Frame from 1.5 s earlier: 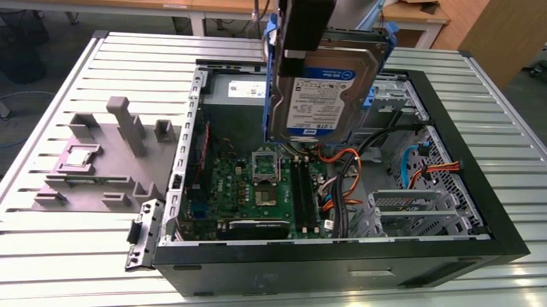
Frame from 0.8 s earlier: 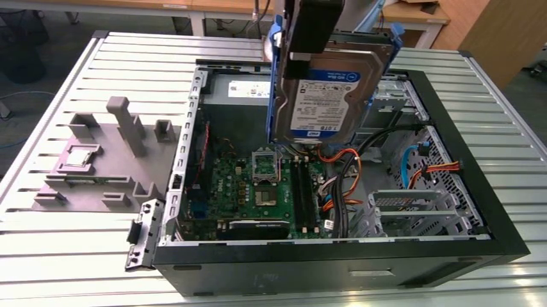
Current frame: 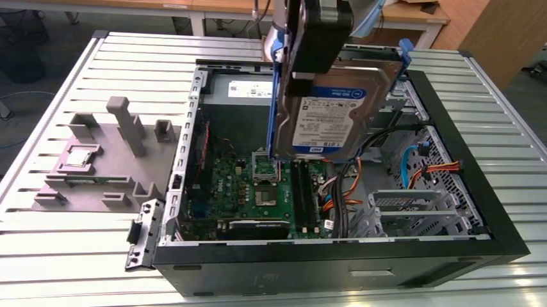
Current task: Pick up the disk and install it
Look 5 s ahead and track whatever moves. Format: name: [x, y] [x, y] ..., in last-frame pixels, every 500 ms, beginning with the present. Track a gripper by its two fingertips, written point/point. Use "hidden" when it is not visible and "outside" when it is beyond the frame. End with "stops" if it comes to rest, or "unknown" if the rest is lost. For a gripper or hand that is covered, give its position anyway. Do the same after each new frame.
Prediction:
hard disk in blue caddy: [332, 108] [341, 113] [350, 117] [363, 119] [371, 122] [373, 128] [382, 131] [392, 134] [402, 137] [412, 140] [422, 143]
gripper: [295, 74]/[297, 93] [300, 81]/[302, 101] [313, 84]/[316, 104] [328, 86]/[333, 106] [335, 88]/[340, 108] [336, 93]/[341, 113] [338, 103]/[343, 125] [349, 107]/[355, 128] [364, 109]/[371, 130] [380, 111]/[388, 132] [394, 114]/[403, 135]

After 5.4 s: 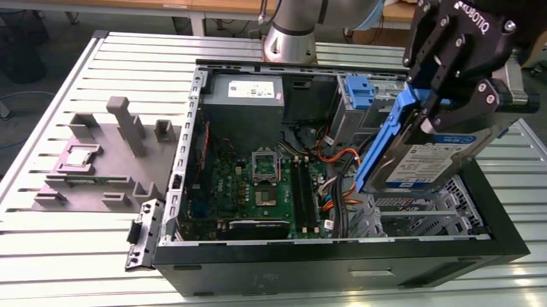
hard disk in blue caddy: [430, 146] [434, 149] [437, 153] [439, 155] [442, 158] [445, 161] [445, 164] [444, 167] [444, 169] stops
gripper: [404, 117]/[413, 138] [411, 121]/[420, 141] [414, 124]/[423, 145] [418, 127]/[428, 147] [422, 130]/[431, 150] [426, 133]/[436, 153] [427, 137]/[437, 157] [427, 140]/[437, 161] [426, 144]/[436, 165] [424, 147]/[434, 168] [424, 148]/[433, 169]

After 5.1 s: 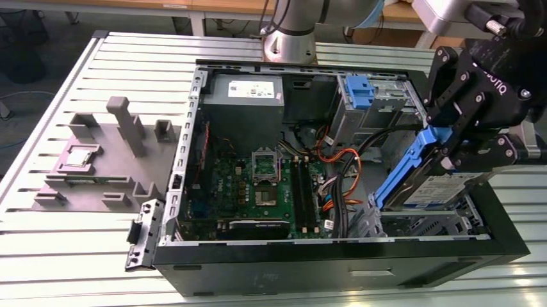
hard disk in blue caddy: [442, 172] [442, 172] [441, 174] [438, 177] [429, 185] [419, 193] [410, 201] [400, 210] stops
gripper: [424, 148]/[433, 169] [424, 148]/[433, 169] [423, 150]/[432, 170] [420, 154]/[429, 174] [417, 158]/[425, 178] [414, 162]/[422, 182] [412, 165]/[420, 185] [411, 164]/[421, 186] [409, 165]/[419, 190] [407, 173]/[413, 191] [407, 185]/[407, 187]

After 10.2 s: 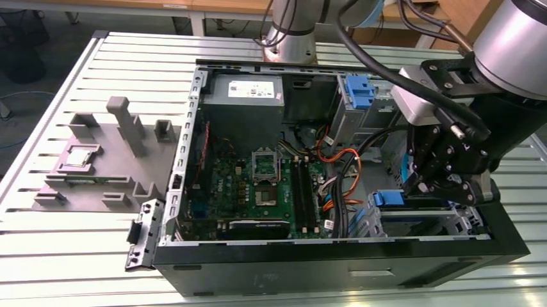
gripper: [414, 189]/[414, 189] [414, 189]/[414, 189] [413, 189]/[414, 189] [414, 189]/[414, 189] [418, 188]/[418, 188] [422, 186]/[422, 186] stops

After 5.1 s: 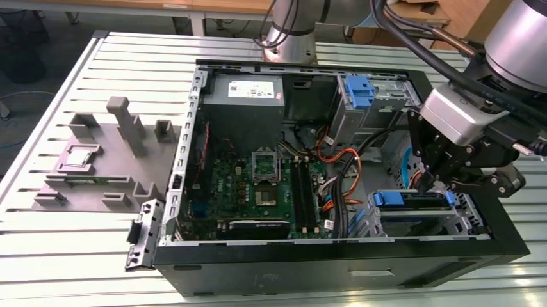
gripper: [426, 186]/[426, 186] [426, 185]/[426, 185] [426, 185]/[427, 185] [426, 185]/[426, 186] [427, 186]/[427, 186] [433, 186]/[434, 186] [436, 183]/[436, 183] [436, 181]/[436, 181] [438, 179]/[438, 179] [441, 178]/[441, 179] [443, 177]/[443, 177]

